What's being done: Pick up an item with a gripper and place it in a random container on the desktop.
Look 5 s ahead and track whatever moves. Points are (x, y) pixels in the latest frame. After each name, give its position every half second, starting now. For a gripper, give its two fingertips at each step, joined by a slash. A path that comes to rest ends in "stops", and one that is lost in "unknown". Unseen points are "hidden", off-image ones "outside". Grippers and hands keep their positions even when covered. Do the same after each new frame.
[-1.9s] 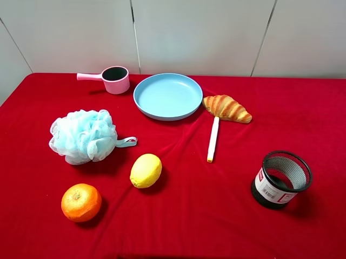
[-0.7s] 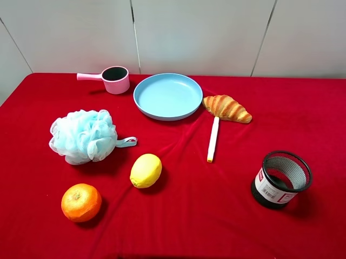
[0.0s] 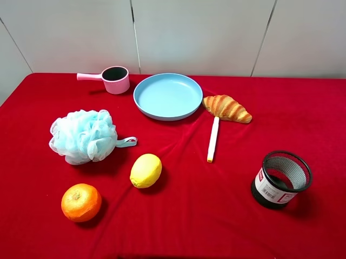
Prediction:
black robot gripper: outside outside outside outside (52, 178)/(52, 169) (80, 194)/(66, 180) (96, 207)/(73, 188) (100, 218)/(71, 192) (103, 228)/(70, 195) (104, 223)/(72, 193) (105, 219)/(75, 190)

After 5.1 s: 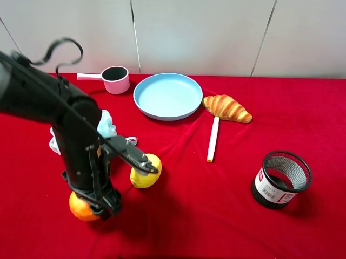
orange mandarin: (89, 202) (90, 177) (101, 142) (128, 99) (145, 82) (155, 85) (162, 88) (167, 87) (168, 91) (174, 93) (174, 93)
black robot gripper: (105, 217)/(75, 189) (110, 194)/(77, 166) (124, 159)/(87, 131) (149, 114)/(114, 90) (164, 95)/(132, 75) (171, 96)/(143, 79) (176, 97)/(151, 82) (181, 95)/(156, 81) (182, 94)/(155, 80) (185, 94)/(156, 80) (183, 86)/(152, 73)

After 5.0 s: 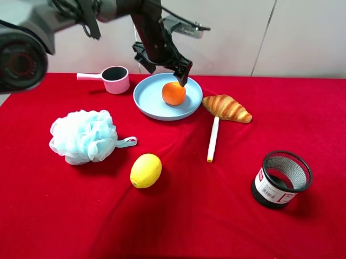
black robot gripper: (183, 86)/(152, 73) (178, 59)/(142, 47) (170, 44)/(128, 31) (116, 66)/(69, 48) (56, 102)/(0, 81) (2, 129)/(0, 108) outside outside outside outside outside

